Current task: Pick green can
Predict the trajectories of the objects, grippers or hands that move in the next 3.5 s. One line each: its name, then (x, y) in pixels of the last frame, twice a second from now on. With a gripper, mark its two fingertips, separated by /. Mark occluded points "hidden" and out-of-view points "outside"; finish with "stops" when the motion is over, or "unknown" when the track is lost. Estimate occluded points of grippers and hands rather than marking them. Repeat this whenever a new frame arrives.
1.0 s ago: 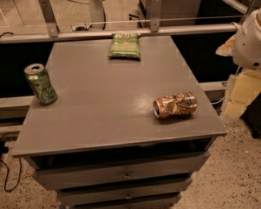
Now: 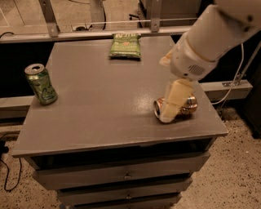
green can: (41, 84) (41, 84) (41, 84) (41, 84) (41, 84) (43, 82) (55, 66) (66, 52)
robot gripper: (165, 120)/(161, 62) (114, 116)/(115, 63) (72, 109)/(79, 59) (53, 107)/(65, 61) (34, 106)/(51, 64) (32, 93)/(43, 68) (46, 71)/(56, 53) (58, 57)/(66, 40)

